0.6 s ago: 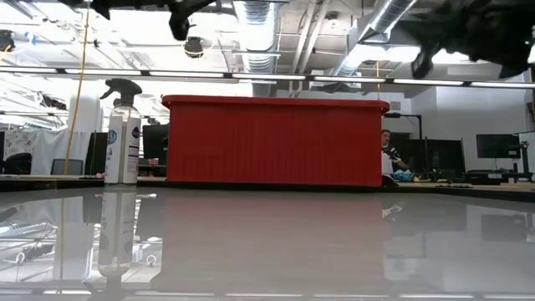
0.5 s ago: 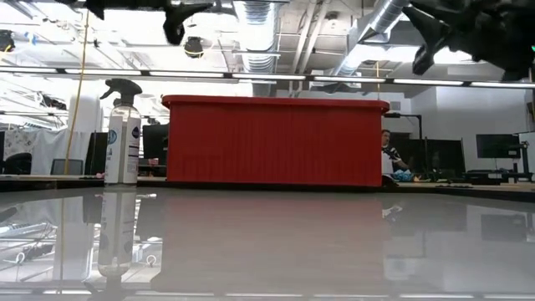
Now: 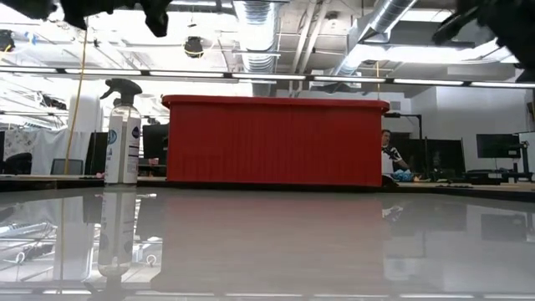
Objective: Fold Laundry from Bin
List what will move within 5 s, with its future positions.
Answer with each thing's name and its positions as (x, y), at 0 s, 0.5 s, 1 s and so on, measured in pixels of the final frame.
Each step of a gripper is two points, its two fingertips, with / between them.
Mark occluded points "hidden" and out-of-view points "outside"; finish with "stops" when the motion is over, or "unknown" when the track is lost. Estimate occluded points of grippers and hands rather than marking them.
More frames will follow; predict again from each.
robot's left gripper: outside (154, 20)/outside (154, 38)/(141, 13) (158, 82)/(150, 57) (157, 75)/(145, 50) (148, 113)/(142, 89) (144, 129)/(140, 106) stops
robot's right gripper: outside outside outside outside (458, 31)/(450, 38) (430, 88)/(427, 96) (419, 97)/(419, 105) stops

